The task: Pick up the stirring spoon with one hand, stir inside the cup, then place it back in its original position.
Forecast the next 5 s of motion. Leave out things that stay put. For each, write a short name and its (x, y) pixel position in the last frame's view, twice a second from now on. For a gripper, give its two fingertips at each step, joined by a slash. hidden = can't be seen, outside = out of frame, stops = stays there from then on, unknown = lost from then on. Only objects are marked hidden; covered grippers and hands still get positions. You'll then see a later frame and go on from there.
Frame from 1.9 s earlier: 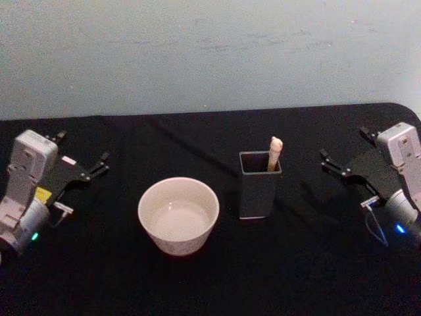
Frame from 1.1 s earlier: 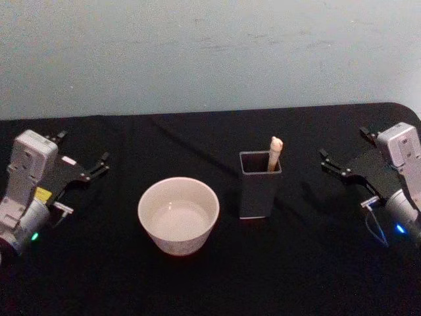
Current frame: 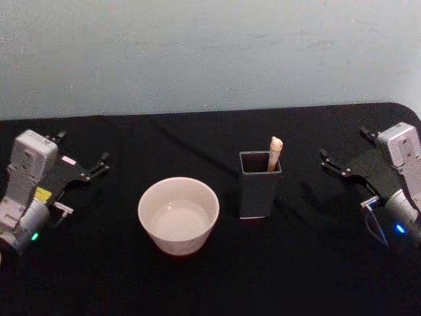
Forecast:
metal spoon with beige handle: (268, 173) (268, 173) (268, 173) (268, 173) (268, 173) (268, 173) (269, 173) (269, 172) (269, 171) (266, 157) (267, 124)
robot's right gripper: (325, 153)/(363, 132) (325, 153)/(363, 132) (316, 158)/(353, 137) (293, 177)/(326, 152) (267, 158)/(299, 136) (254, 148)/(286, 128) (253, 148)/(285, 128) (259, 143)/(278, 132) (266, 140)/(273, 135) (261, 126)/(269, 122) (267, 87)/(275, 82)

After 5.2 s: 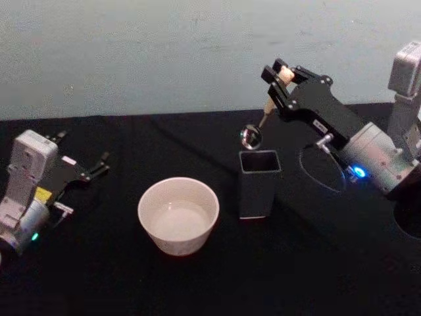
metal spoon with beige handle: (268, 108) (228, 118) (195, 150) (184, 171) (181, 182) (192, 184) (190, 201) (177, 192) (185, 180) (196, 190) (188, 200)
robot's right gripper: (268, 70)/(276, 65) (224, 80)/(231, 74) (183, 120)/(189, 112) (170, 150)/(175, 142) (167, 158)/(173, 150) (180, 154)/(186, 146) (183, 173)/(188, 164) (159, 169)/(164, 160) (173, 152)/(179, 144) (187, 158)/(193, 150) (176, 178)/(181, 169)

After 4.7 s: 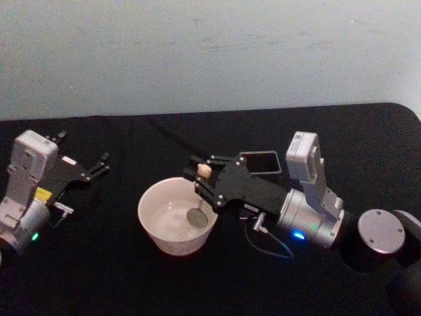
metal spoon with beige handle: (201, 197) (179, 201) (186, 177) (192, 190) (190, 204) (185, 193) (190, 183) (199, 193) (184, 205) (180, 196) (195, 175)
robot's right gripper: (187, 171)/(193, 162) (166, 174)/(171, 165) (173, 150)/(179, 142) (184, 155)/(190, 147) (178, 178)/(184, 169) (161, 166)/(167, 158) (176, 156)/(182, 148) (191, 164)/(197, 156) (171, 187)/(176, 178) (164, 166)/(170, 158) (175, 160)/(181, 152)

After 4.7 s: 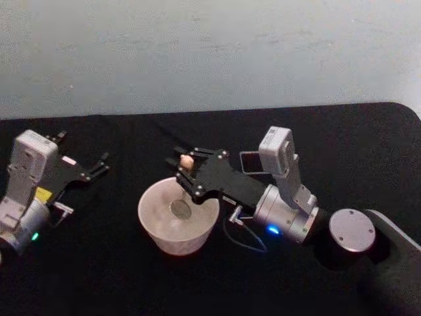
metal spoon with beige handle: (184, 188) (202, 166) (220, 143) (241, 130) (263, 130) (268, 144) (263, 163) (262, 167) (264, 170) (267, 171) (268, 171)
robot's right gripper: (171, 161)/(177, 153) (176, 159)/(182, 151) (202, 121)/(209, 113) (245, 89)/(252, 81) (267, 96)/(274, 88) (267, 110)/(275, 102) (256, 132)/(263, 125) (255, 136)/(261, 130) (253, 136)/(262, 127) (246, 142)/(268, 121) (243, 144)/(273, 117)

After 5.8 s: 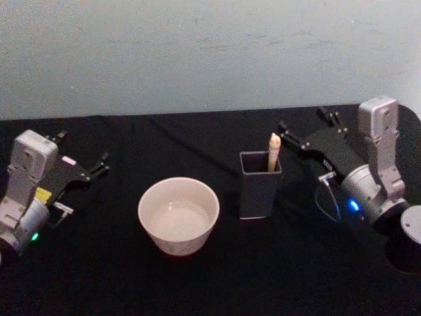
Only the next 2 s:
robot's right gripper: (283, 127)/(320, 112) (280, 143)/(316, 128) stops

